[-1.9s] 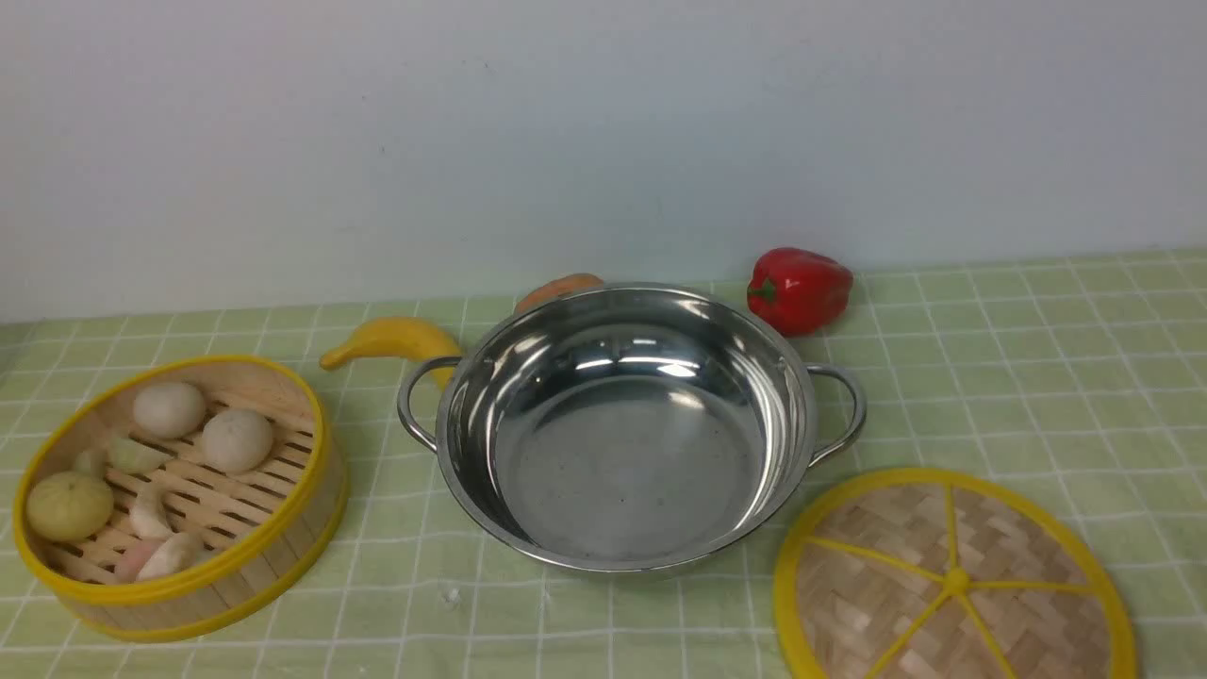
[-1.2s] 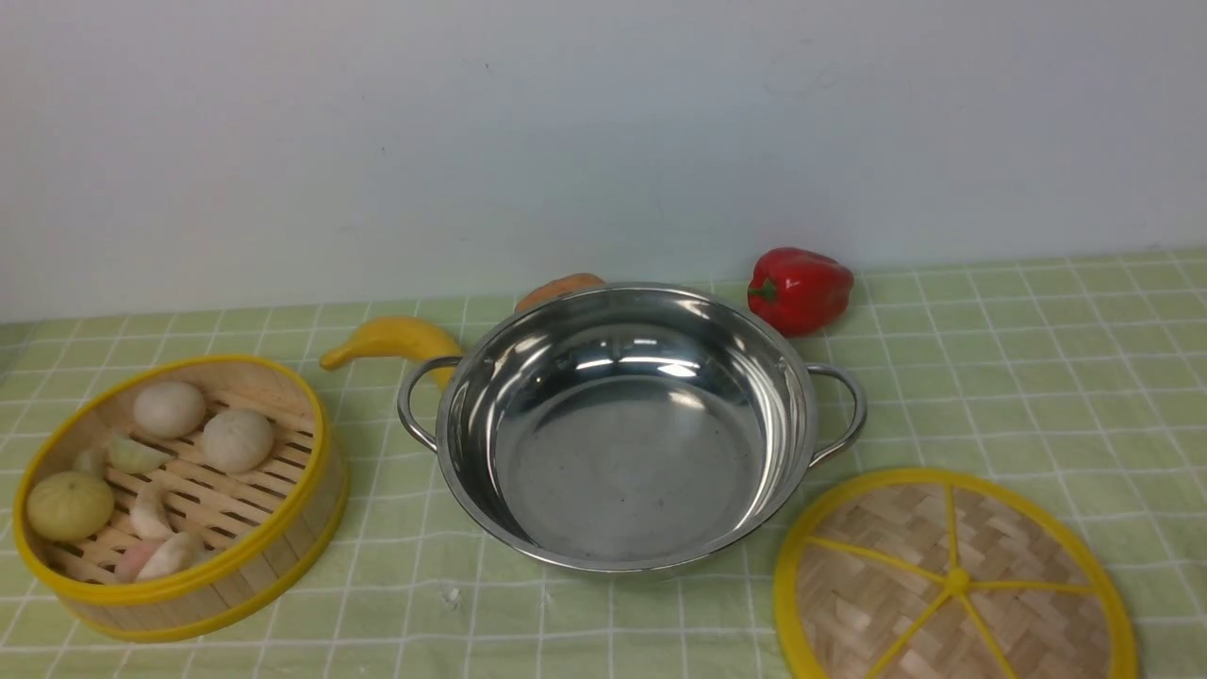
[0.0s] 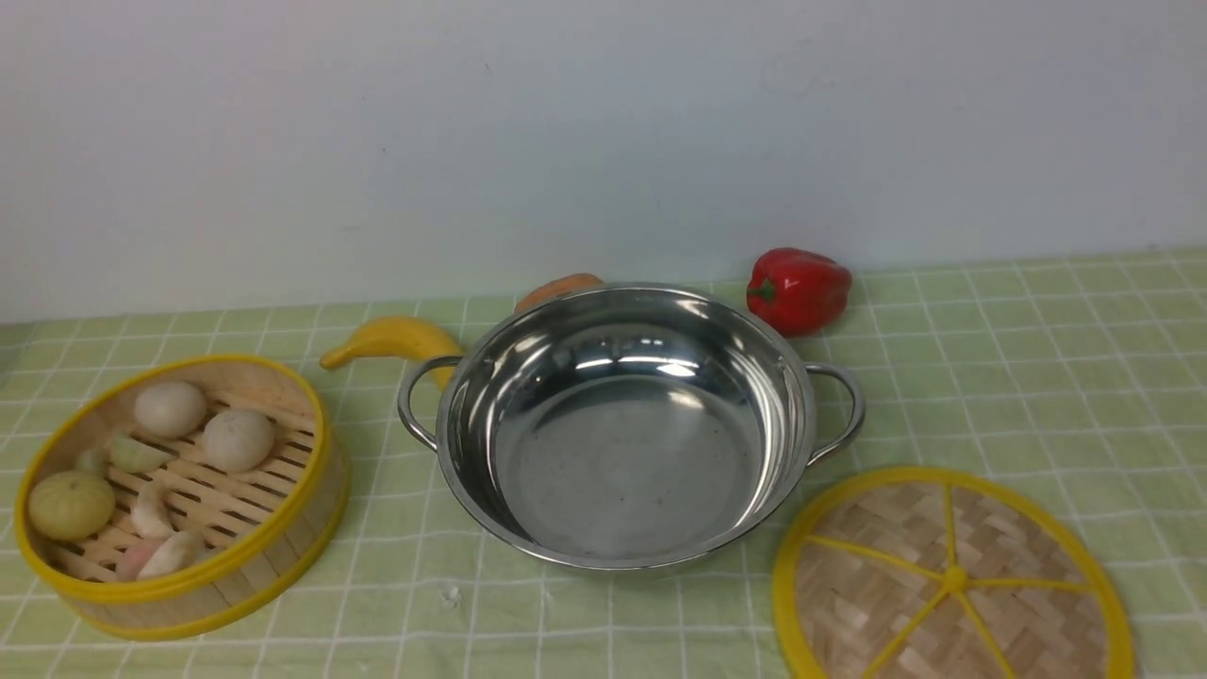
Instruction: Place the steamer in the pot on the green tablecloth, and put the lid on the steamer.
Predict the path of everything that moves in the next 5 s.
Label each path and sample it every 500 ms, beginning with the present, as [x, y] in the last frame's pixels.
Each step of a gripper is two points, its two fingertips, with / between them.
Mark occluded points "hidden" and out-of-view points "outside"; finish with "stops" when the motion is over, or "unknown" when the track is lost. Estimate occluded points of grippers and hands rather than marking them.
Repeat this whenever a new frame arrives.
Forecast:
bamboo steamer basket with buns: [181, 496] [181, 496] [181, 496] [181, 496] [181, 496] [177, 496] [164, 455] [233, 285] [563, 332] [599, 386] [628, 430]
robot's left gripper: outside outside outside outside/[13, 515] outside/[29, 556] [27, 592]/[42, 580] outside/[0, 553] [53, 291]/[61, 289] [449, 310]/[455, 311] [497, 396]/[503, 397] [495, 392]/[523, 397]
robot's right gripper: outside outside [1128, 453]/[1168, 453] [1107, 444]/[1145, 444] [1102, 447]/[1140, 448] [1096, 454]/[1134, 455] [1095, 454]/[1133, 455] [1094, 461]/[1131, 462] [1091, 485]/[1128, 486] stops

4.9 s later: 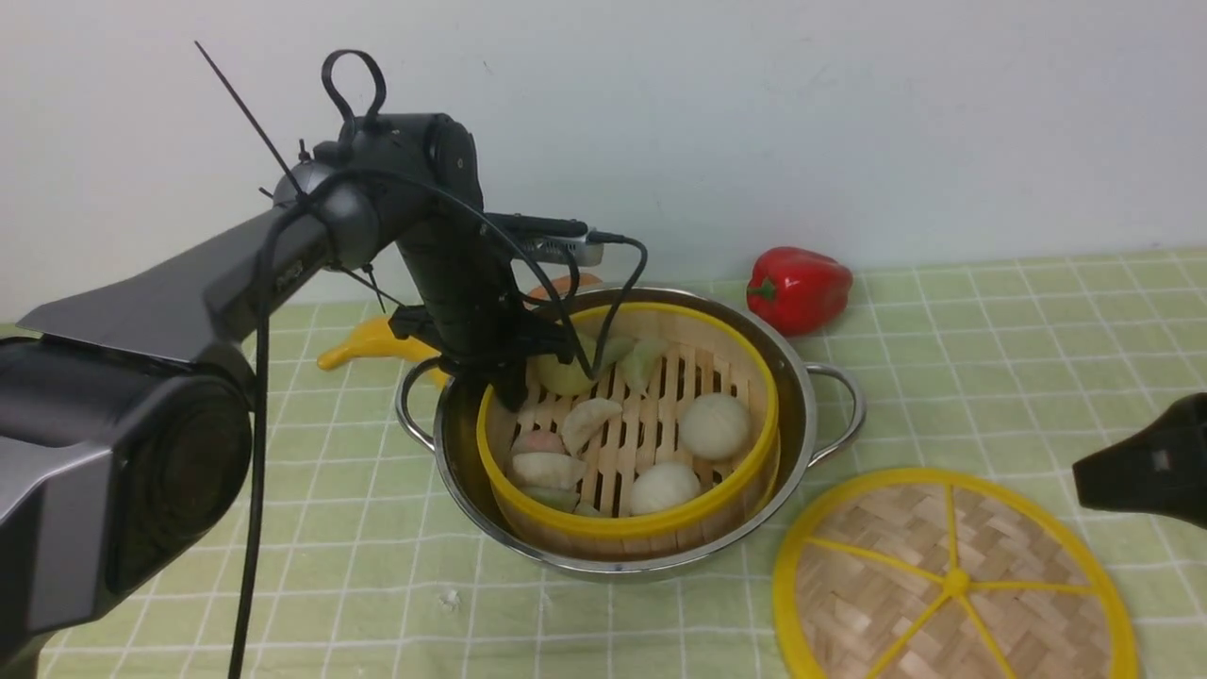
woven lid with yellow rim: [956, 596] [956, 596] [956, 596] [956, 596] [957, 597] [924, 489] [865, 341] [802, 339] [718, 292] [657, 212] [671, 170]
robot's left gripper: [504, 403]/[519, 406] [454, 208]/[528, 221] outside outside [26, 372]/[26, 372] [16, 356]/[18, 357] outside outside stops
robot's right gripper: [1091, 485]/[1128, 486] [1080, 449]/[1116, 449] [982, 506]/[1022, 496] [949, 552]/[986, 542] [937, 585]/[970, 576] [990, 504]/[1014, 495] [785, 302]/[807, 295] [737, 309]/[759, 301] [703, 227]/[724, 218] [614, 130]/[635, 119] [658, 83]/[683, 72]

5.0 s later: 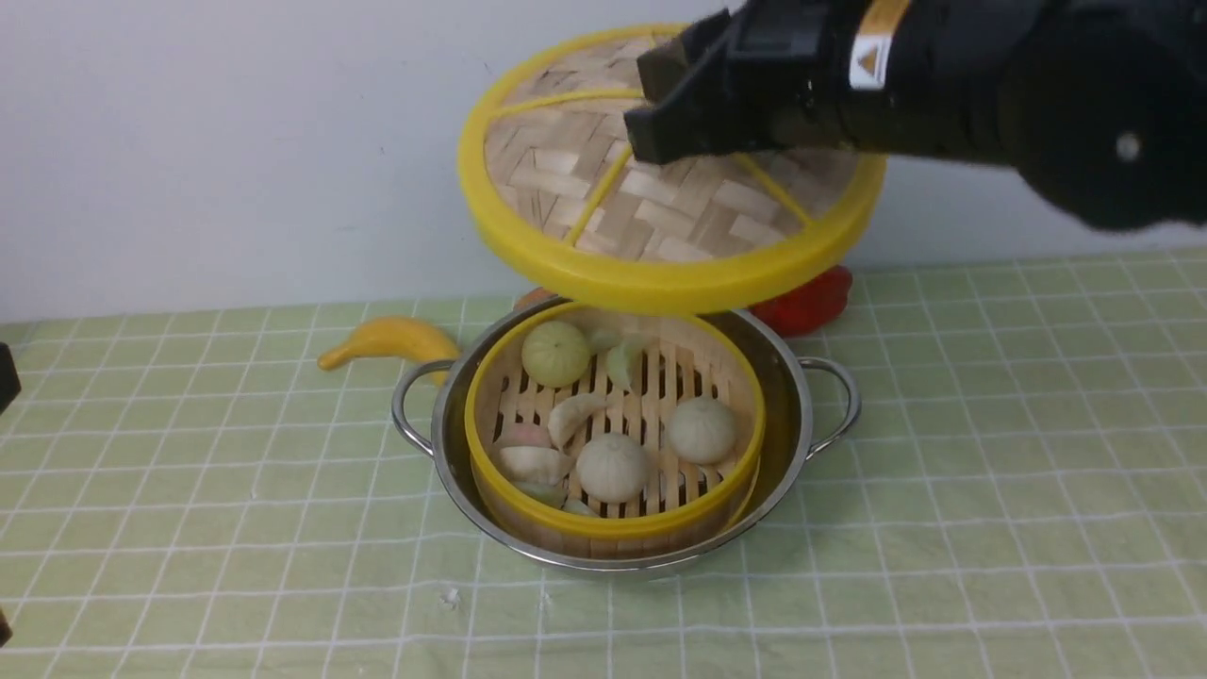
woven lid with yellow rim: [671, 170] [622, 334] [615, 369] [613, 398] stops
robot's left gripper: outside outside outside outside outside outside outside outside outside [11, 440]/[26, 445] [11, 440]/[27, 446]
robot's right gripper: [658, 83]/[683, 72] [614, 268]/[634, 257] [604, 310]/[623, 298] [601, 345]/[618, 333] [600, 356]/[617, 345] [598, 364]/[624, 347] [581, 289]/[643, 250] [889, 16]/outside [1118, 401]/[1118, 401] [1097, 452]/[1100, 451] outside

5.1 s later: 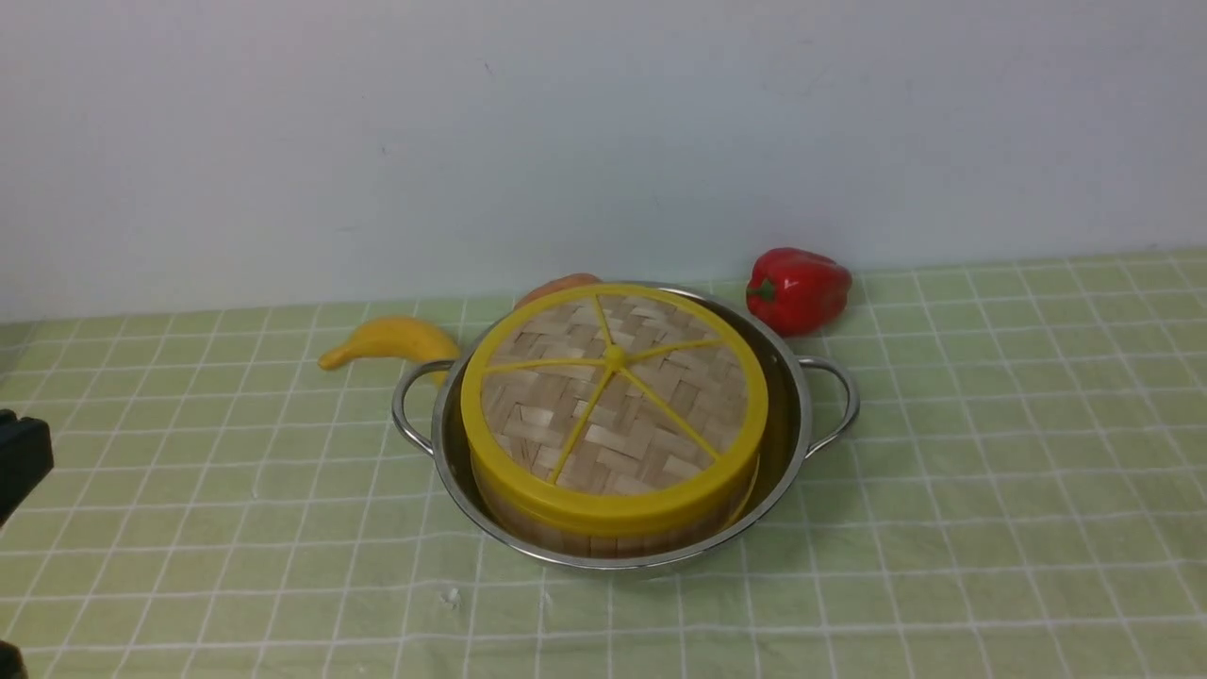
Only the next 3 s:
robot's left gripper: [11, 440]/[27, 446] [8, 439]/[30, 447] outside/[24, 449] outside outside/[10, 667] stops

